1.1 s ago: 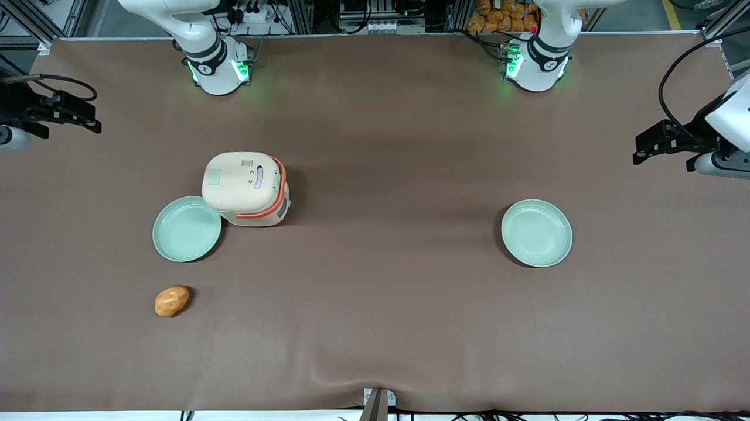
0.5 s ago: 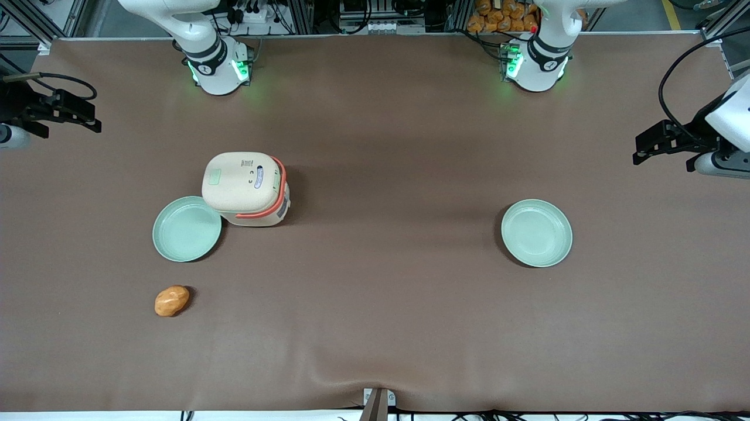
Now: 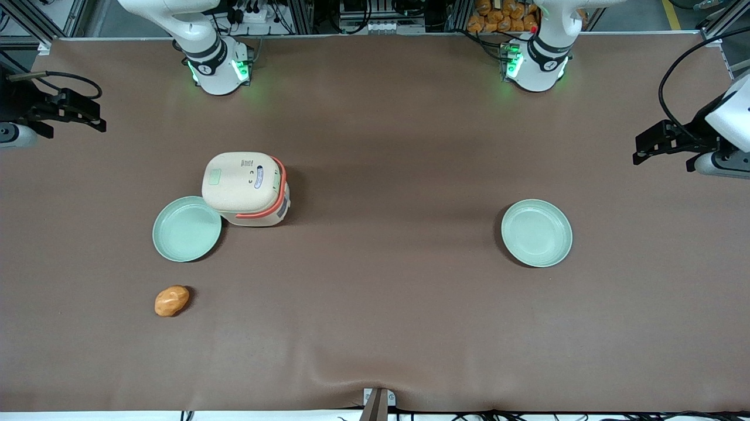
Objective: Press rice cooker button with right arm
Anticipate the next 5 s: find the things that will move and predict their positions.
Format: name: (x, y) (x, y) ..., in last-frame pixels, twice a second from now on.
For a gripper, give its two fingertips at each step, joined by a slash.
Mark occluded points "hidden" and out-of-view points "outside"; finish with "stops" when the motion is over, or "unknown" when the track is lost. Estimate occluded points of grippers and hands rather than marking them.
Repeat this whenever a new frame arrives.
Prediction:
left gripper: (105, 130)/(105, 124) (125, 132)/(125, 126) (142, 145)/(142, 139) (158, 156)/(158, 151) (164, 161)/(164, 156) (181, 165)/(181, 160) (199, 168)/(199, 164) (214, 174)/(214, 170) (219, 178)/(219, 174) (222, 180)/(222, 177) (224, 183)/(224, 180)

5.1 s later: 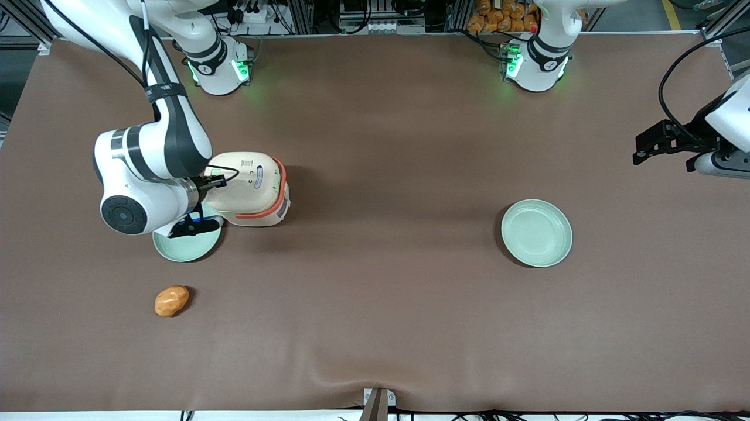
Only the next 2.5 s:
left gripper: (225, 184)/(225, 180) (225, 185)/(224, 181) (216, 185)/(214, 179) (185, 174)/(184, 169) (142, 159)/(142, 153) (102, 144)/(102, 138)

